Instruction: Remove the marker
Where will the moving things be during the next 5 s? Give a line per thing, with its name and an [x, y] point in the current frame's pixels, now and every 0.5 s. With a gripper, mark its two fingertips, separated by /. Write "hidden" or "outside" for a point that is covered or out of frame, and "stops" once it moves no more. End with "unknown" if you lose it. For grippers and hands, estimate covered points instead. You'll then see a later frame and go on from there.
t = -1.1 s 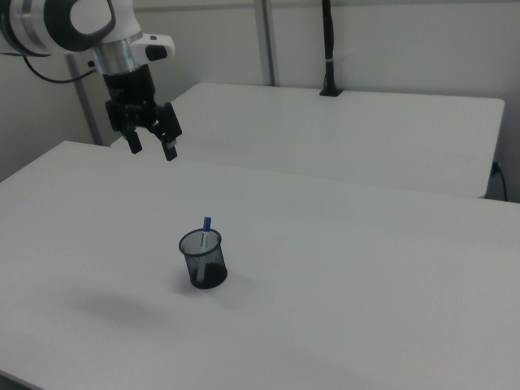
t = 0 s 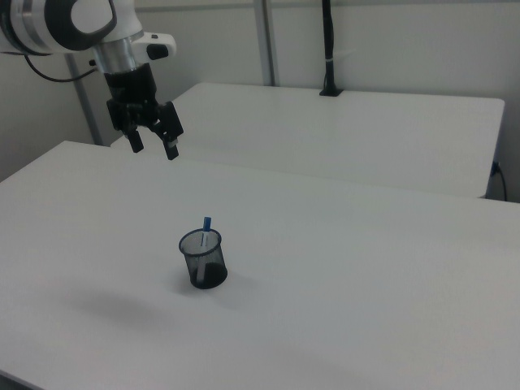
gripper: [174, 157]/[142, 151] [187, 158]/[155, 152] [200, 171]/[169, 165] [202, 175]/[172, 169] [203, 175]/[173, 169] [203, 179]/[173, 173] [207, 180]/[176, 174] [207, 178]/[176, 173] [214, 180]/[184, 174] [220, 217]/[196, 215] [218, 225]/[204, 224]

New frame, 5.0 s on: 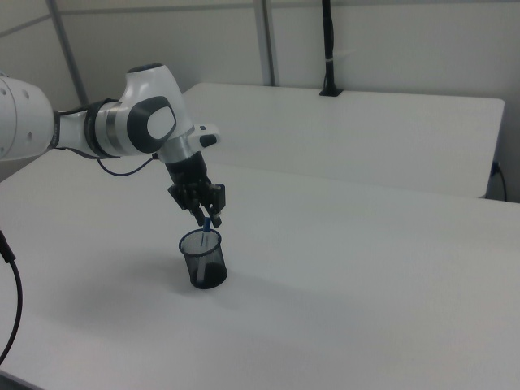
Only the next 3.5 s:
blue and white marker: [204, 251] [206, 252] [208, 238] [206, 195] [163, 211] [119, 233] [119, 244] [119, 255]
gripper: [218, 226]/[204, 224] [215, 230]/[207, 229] [213, 225]/[207, 224] [215, 172]/[209, 172] [155, 166]/[149, 165] [125, 212]/[119, 212] [131, 215]/[109, 214] [162, 167]/[132, 162]

